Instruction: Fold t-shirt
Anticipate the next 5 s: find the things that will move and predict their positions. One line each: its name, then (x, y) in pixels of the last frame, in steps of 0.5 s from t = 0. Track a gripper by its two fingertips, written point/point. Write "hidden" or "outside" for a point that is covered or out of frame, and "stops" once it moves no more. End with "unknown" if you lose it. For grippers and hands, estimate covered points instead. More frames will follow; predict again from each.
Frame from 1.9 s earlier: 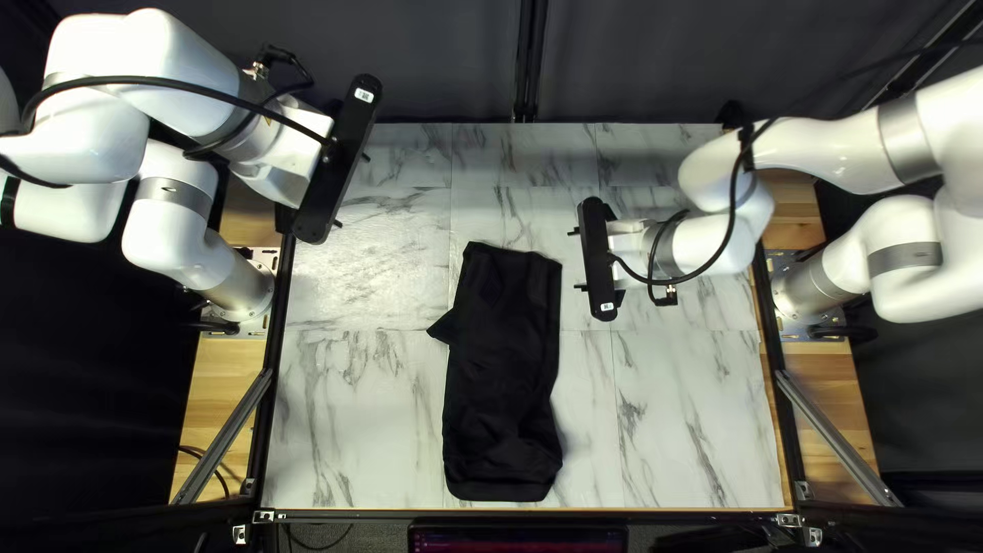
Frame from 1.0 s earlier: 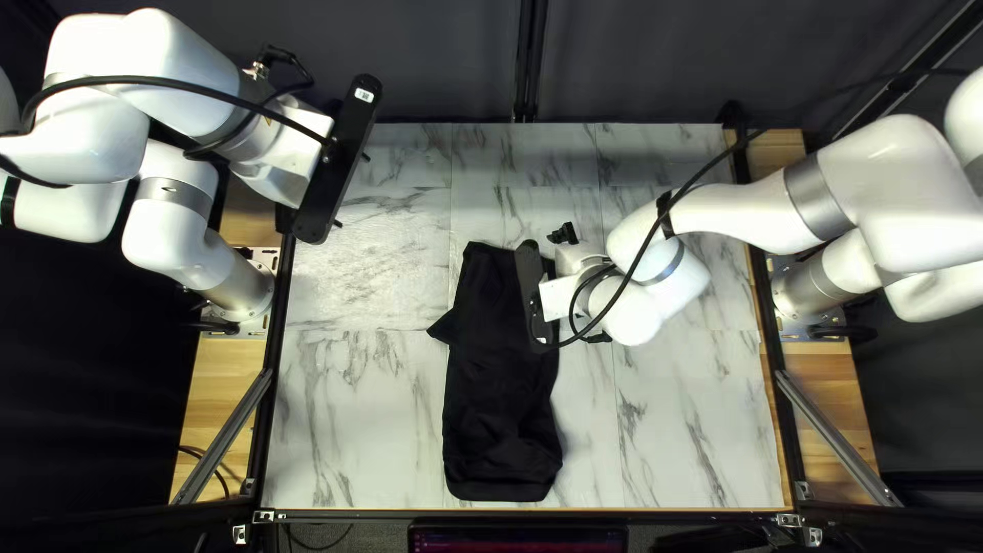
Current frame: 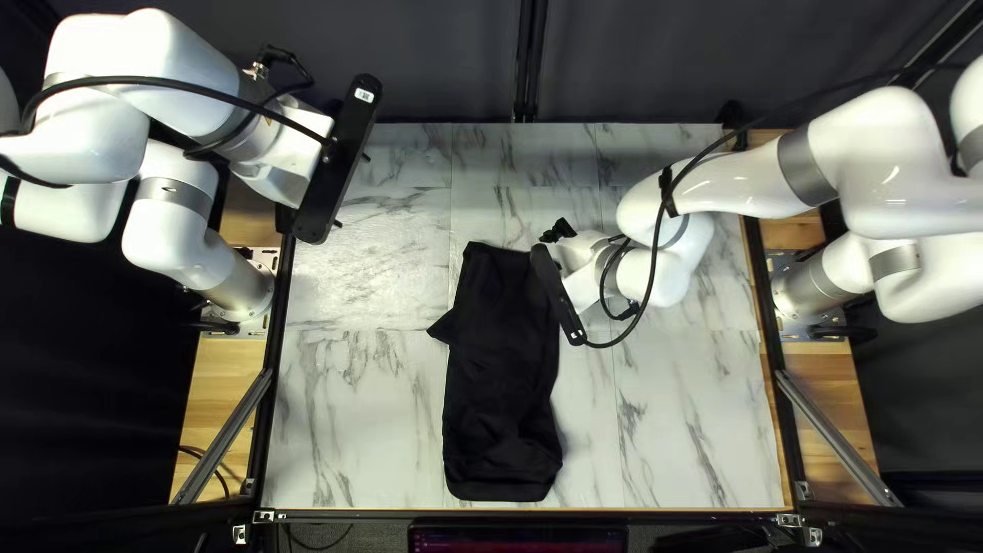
right gripper: (527, 253)/(547, 300) (519, 258)/(542, 300) (528, 271)/(535, 284) (542, 263)/(545, 269) (538, 254)/(550, 288) (528, 258)/(547, 305) (523, 268)/(541, 314) (528, 278)/(548, 321) (528, 280)/(547, 322) (534, 276)/(558, 319) (530, 276)/(557, 313)

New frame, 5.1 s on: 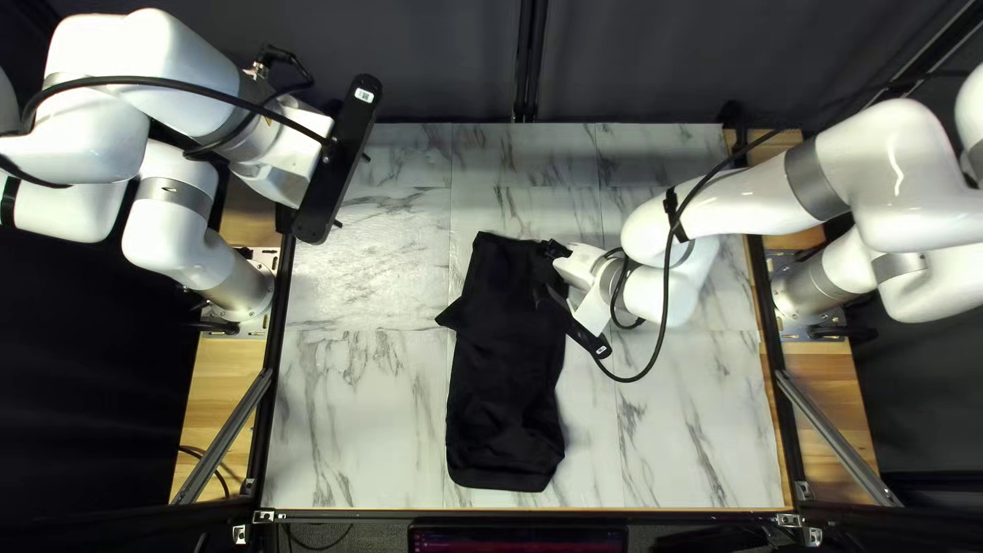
right gripper: (528, 276)/(556, 312) (535, 288)/(543, 298) (543, 281)/(550, 289) (551, 274)/(557, 280) (559, 267)/(564, 272) (565, 247)/(570, 252) (554, 240)/(562, 250) (535, 249)/(562, 286) (536, 287)/(559, 326) (537, 312)/(558, 352) (537, 320)/(555, 359)

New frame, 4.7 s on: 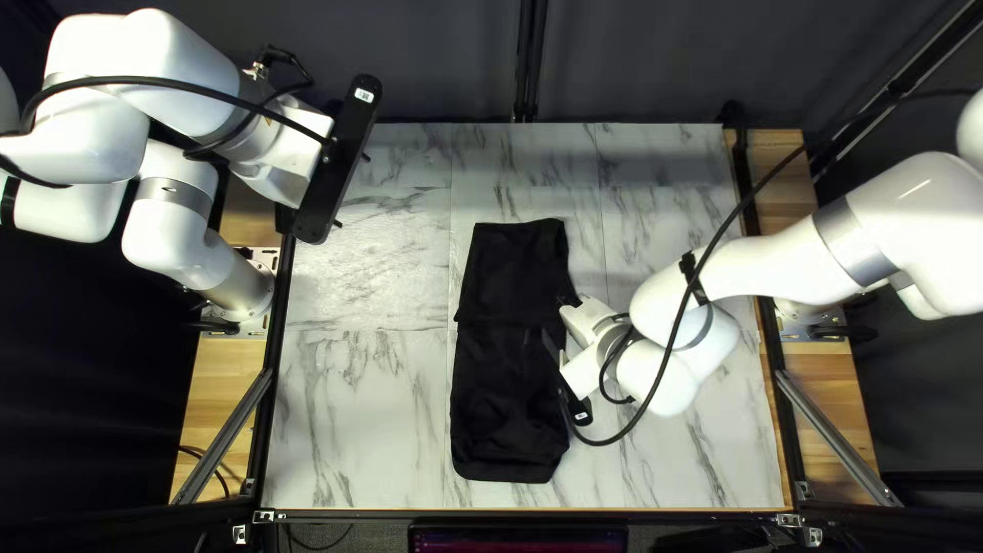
right gripper: (538, 318)/(559, 358) (537, 322)/(553, 360) (536, 326)/(548, 362) (546, 326)/(552, 363) (553, 321)/(558, 365) (551, 316)/(555, 366) (551, 321)/(553, 353) (555, 331)/(555, 342) (554, 322)/(554, 329) (543, 313)/(542, 321) (532, 308)/(529, 329)

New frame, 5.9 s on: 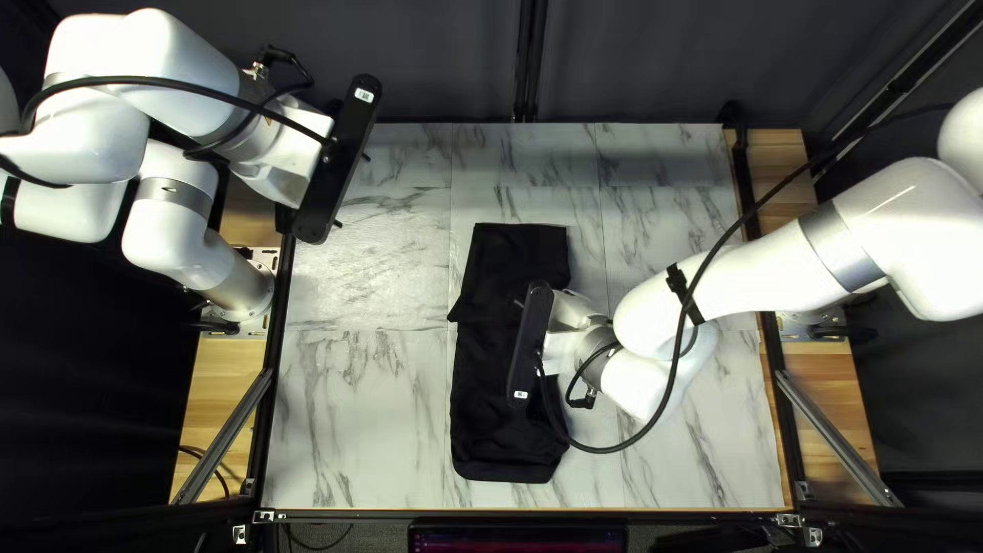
right gripper: (515, 301)/(508, 350) (510, 322)/(501, 371) (513, 306)/(508, 348) (516, 288)/(517, 338) (516, 295)/(520, 345) (527, 299)/(530, 350) (537, 304)/(537, 353) (538, 315)/(538, 349) (547, 330)/(547, 338) (567, 336)/(567, 344) (576, 330)/(573, 344)

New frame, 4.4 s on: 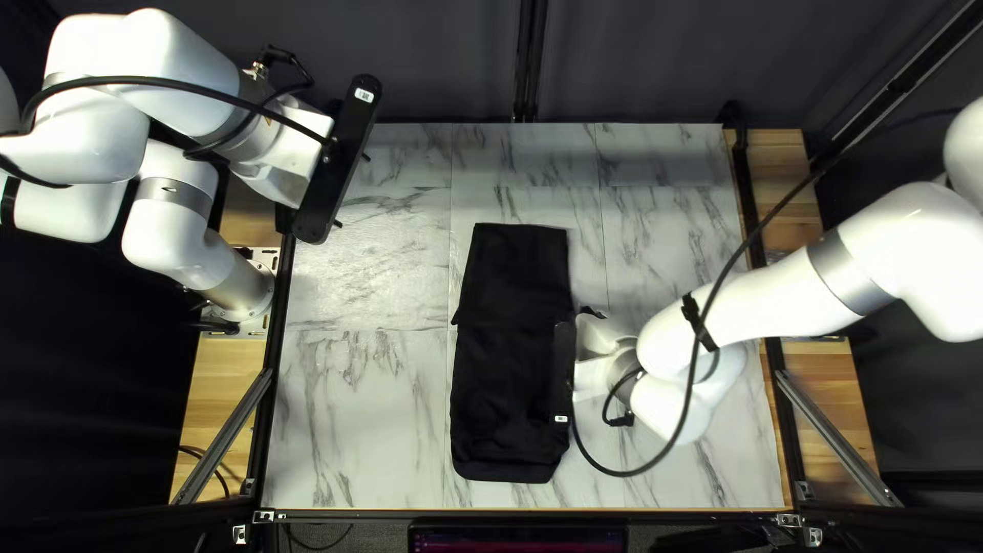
right gripper: (565, 336)/(565, 344) (577, 333)/(575, 342) (569, 316)/(561, 360) (562, 326)/(564, 374) (556, 336)/(567, 385) (551, 337)/(564, 384) (547, 343)/(561, 387) (537, 338)/(551, 382) (535, 339)/(550, 380) (536, 346)/(548, 374) (539, 356)/(542, 364)

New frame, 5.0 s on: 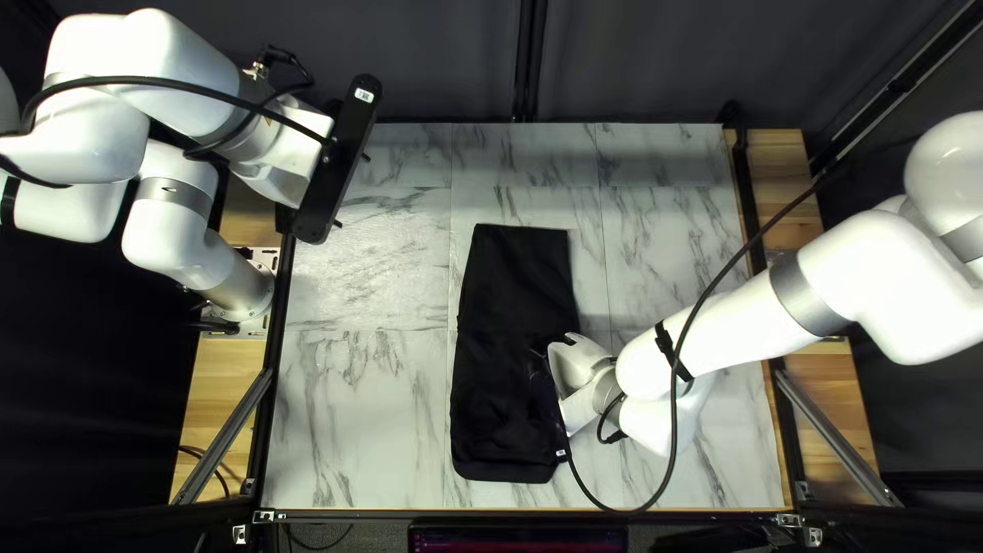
right gripper: (539, 356)/(542, 364) (538, 350)/(541, 357) (515, 338)/(518, 346) (509, 341)/(512, 349) (521, 341)/(534, 378) (518, 337)/(529, 383) (512, 327)/(518, 376) (507, 319)/(514, 368) (508, 324)/(516, 371) (506, 328)/(513, 372) (512, 341)/(516, 355)

